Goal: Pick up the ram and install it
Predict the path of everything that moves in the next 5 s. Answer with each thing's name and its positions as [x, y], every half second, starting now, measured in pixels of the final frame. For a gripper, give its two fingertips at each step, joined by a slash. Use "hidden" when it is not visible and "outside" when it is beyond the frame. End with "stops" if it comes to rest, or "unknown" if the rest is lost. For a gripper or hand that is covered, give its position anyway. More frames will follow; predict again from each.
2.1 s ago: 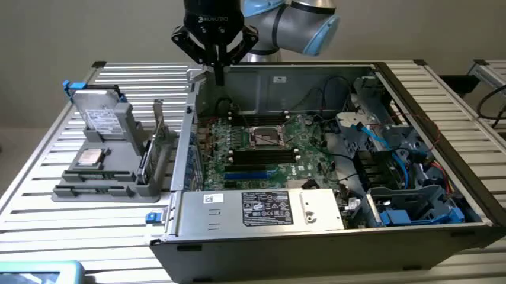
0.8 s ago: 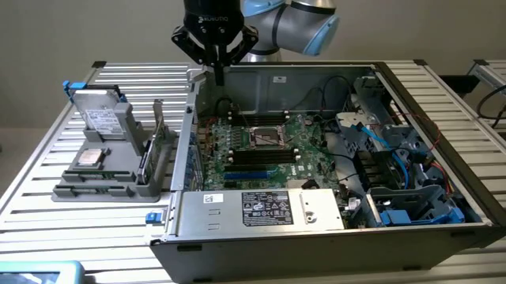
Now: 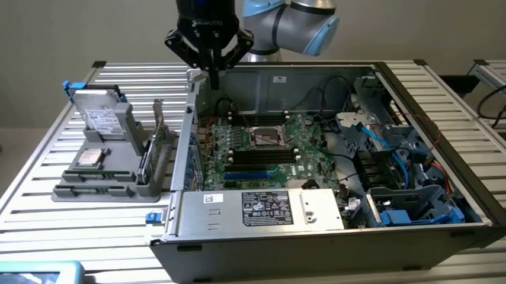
gripper: [214, 87]/[214, 87] [204, 89]/[204, 89] [194, 90]/[194, 90] [183, 92]/[182, 92] [175, 96]/[174, 96] [167, 100]/[167, 100] [162, 105]/[162, 105] [159, 110]/[159, 110] [152, 114]/[152, 114] [141, 118]/[141, 118] [130, 122]/[129, 122]

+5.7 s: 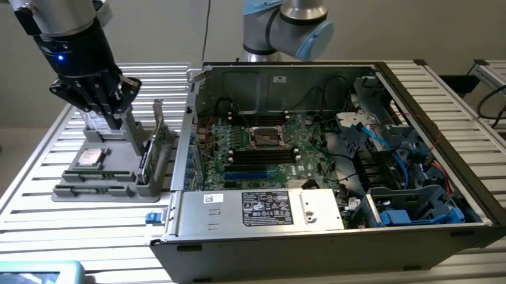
gripper: [116, 127]/[116, 127] [106, 128]/[106, 128] [97, 129]/[97, 129] [91, 130]/[91, 130] [86, 131]/[86, 131] stops

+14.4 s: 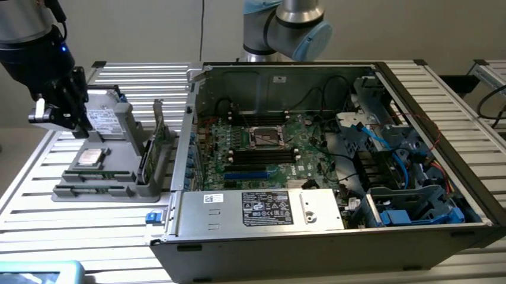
gripper: [86, 131]/[83, 136] [87, 129]/[82, 140] [88, 132]/[82, 144] [90, 136]/[84, 147] [91, 141]/[85, 152] [92, 147]/[86, 159] [93, 152]/[87, 163] [93, 156]/[87, 168] [92, 160]/[85, 172] [93, 164]/[86, 176] [94, 168]/[88, 180]

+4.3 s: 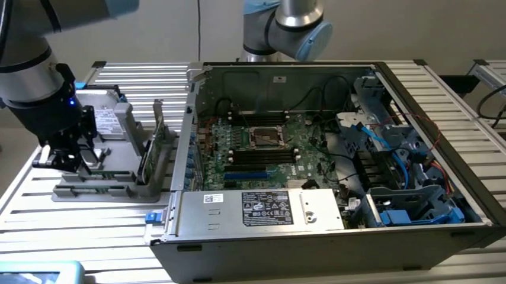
gripper: [92, 163]/[86, 175] [93, 167]/[87, 178] [95, 170]/[89, 182] [97, 173]/[91, 185] [98, 176]/[92, 188] [98, 178]/[92, 190] [99, 179]/[93, 191] [99, 180]/[94, 192] stops

